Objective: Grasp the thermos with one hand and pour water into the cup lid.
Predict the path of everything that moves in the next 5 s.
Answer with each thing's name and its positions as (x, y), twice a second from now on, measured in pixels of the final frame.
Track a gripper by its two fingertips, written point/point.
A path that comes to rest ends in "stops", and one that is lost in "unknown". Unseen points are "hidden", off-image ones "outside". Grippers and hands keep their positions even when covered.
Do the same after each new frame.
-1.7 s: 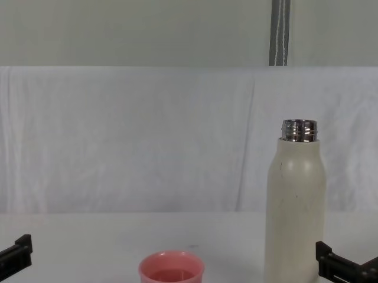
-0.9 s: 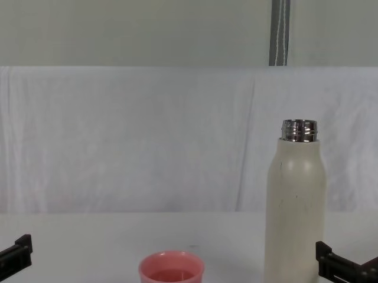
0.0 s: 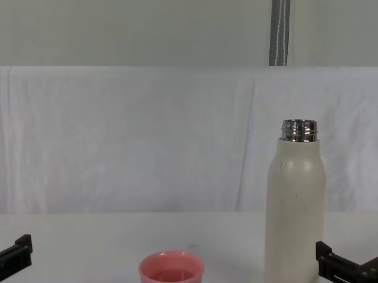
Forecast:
robot's right gripper: (317, 242)/outside (317, 242)/outside (317, 242)/outside (317, 242)/outside (317, 239)/(377, 231) (309, 226)/(366, 222) (297, 226)/(350, 221) (287, 234)/(338, 229) (281, 234)/(331, 230) (269, 230)/(317, 227) (266, 228)/(313, 225)

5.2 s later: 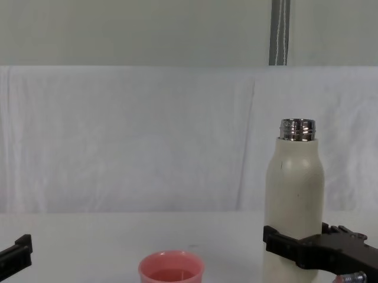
cream thermos bottle: (294, 217) (292, 216) (293, 216) (293, 216) (293, 215) (296, 206) (303, 190) (304, 181) (303, 177) stops
robot's right gripper: (264, 227)/(311, 224) (259, 224)/(306, 221) (260, 224)/(305, 222) (261, 224)/(305, 222) (261, 224)/(305, 222) (264, 214)/(309, 210) (274, 198)/(319, 188) (273, 201)/(317, 180) (272, 201)/(316, 173) (279, 196)/(321, 160) (282, 201)/(320, 159)

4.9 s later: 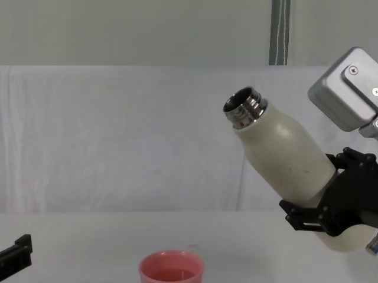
cream thermos bottle: (302, 176) (305, 179) (299, 187) (291, 195) (285, 199) (280, 201) (274, 204) (272, 206) stops
robot's right gripper: (282, 200)/(320, 160) (288, 203)/(323, 157) (289, 210)/(320, 160) (283, 226)/(306, 170) (281, 227)/(298, 170) (278, 228)/(293, 171) (274, 231)/(286, 173) (273, 232)/(284, 174) (275, 233)/(283, 175) (275, 230)/(282, 172) (276, 229)/(281, 172)

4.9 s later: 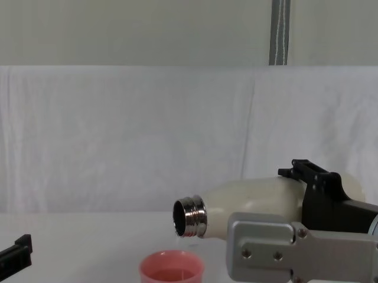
cream thermos bottle: (272, 206) (272, 207) (272, 207) (272, 207) (273, 208) (273, 208) (272, 209) (271, 210) (270, 211) (269, 213) (269, 216)
robot's right gripper: (276, 230)/(281, 172) (277, 230)/(282, 172) (277, 229)/(282, 172) (276, 230)/(281, 172) (276, 231)/(281, 174) (277, 231)/(281, 173) (276, 232)/(280, 174) (275, 233)/(279, 175) (275, 233)/(279, 176) (274, 235)/(277, 177) (274, 238)/(277, 180)

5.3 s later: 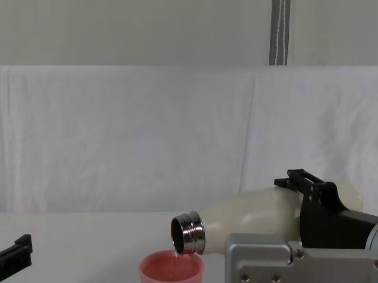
cream thermos bottle: (270, 217) (268, 216) (272, 202) (282, 185) (293, 169) (307, 164) (318, 171) (318, 182) (315, 193) (309, 200) (305, 205)
robot's right gripper: (275, 240)/(277, 182) (269, 240)/(276, 182) (265, 230)/(283, 174) (269, 209)/(302, 163) (269, 189)/(312, 158) (277, 181)/(323, 166) (287, 181)/(332, 176) (286, 190)/(332, 187) (282, 201)/(328, 199) (277, 206)/(323, 204) (275, 216)/(320, 214)

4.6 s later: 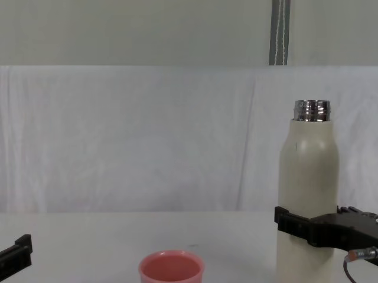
cream thermos bottle: (308, 202) (304, 206) (299, 210) (297, 212) (297, 214) (298, 216) stops
robot's right gripper: (276, 208)/(321, 206) (274, 217)/(319, 214) (267, 215)/(312, 213) (266, 216)/(310, 213) (266, 218)/(310, 216) (267, 220)/(311, 217) (267, 219)/(311, 217) (266, 219)/(312, 216) (266, 219)/(312, 217) (267, 222)/(313, 219) (268, 226)/(314, 223)

